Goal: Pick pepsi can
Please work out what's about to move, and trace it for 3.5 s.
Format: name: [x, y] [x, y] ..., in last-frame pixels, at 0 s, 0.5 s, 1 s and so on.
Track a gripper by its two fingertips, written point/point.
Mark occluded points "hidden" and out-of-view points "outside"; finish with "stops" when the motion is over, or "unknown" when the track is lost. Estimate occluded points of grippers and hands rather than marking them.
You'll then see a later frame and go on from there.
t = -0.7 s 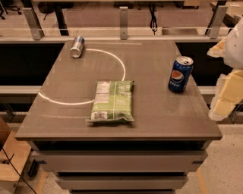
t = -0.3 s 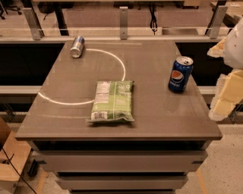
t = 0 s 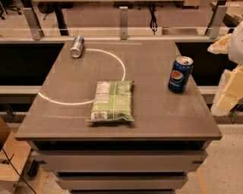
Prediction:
robot gripper: [215, 113]/[208, 50] [215, 105]/[209, 44] [205, 95]/[205, 40] [190, 88]/[197, 39] [178, 86]/[187, 44] [177, 86]/[187, 50] [177, 85]/[185, 58] [177, 78]/[184, 59]

